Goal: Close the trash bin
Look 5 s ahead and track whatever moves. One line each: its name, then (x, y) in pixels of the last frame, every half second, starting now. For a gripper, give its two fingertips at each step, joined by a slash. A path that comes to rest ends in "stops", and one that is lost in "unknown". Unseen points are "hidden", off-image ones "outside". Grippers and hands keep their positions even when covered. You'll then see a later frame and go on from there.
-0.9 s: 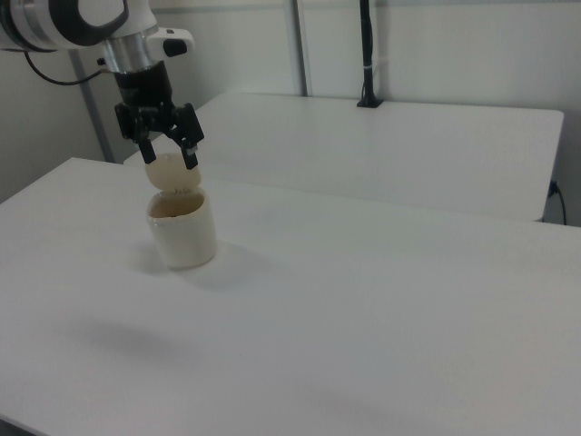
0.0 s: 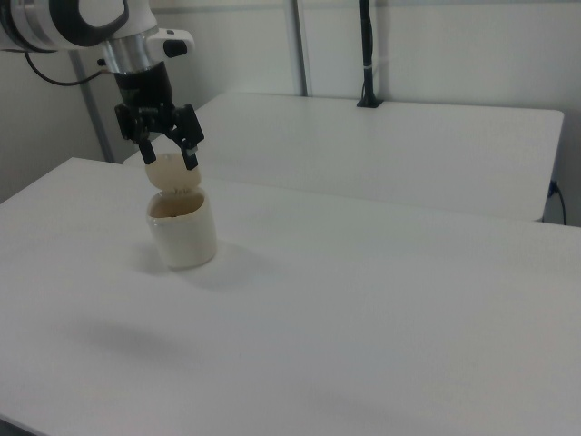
cream trash bin lid: (173, 173) (173, 173) (173, 173) (173, 173) (173, 173) (173, 173) (173, 177) (173, 183) (173, 189) (175, 197) (176, 203)
gripper: (193, 167)/(154, 162) (184, 173)/(167, 171) (178, 173)/(177, 173) (174, 149)/(174, 149) (168, 125)/(168, 125) (168, 133)/(168, 133) (168, 150)/(168, 150) (167, 163)/(167, 163) (170, 183)/(170, 183) (177, 202)/(177, 203) (178, 205)/(178, 205)

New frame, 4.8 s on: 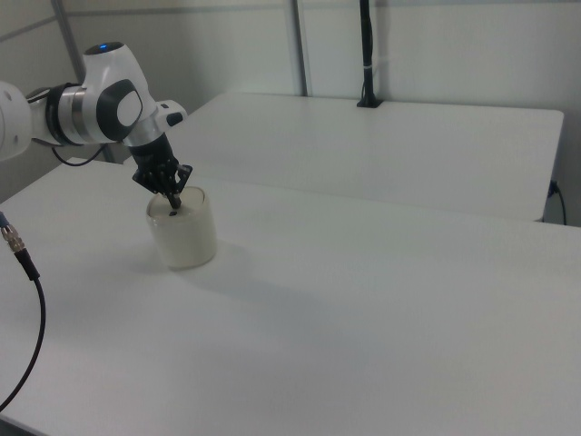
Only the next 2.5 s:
gripper: (178, 205)/(178, 205) (178, 206)/(178, 206) (176, 197)/(175, 197) (177, 177)/(176, 177) (184, 177)/(181, 177) (195, 177)/(169, 173)

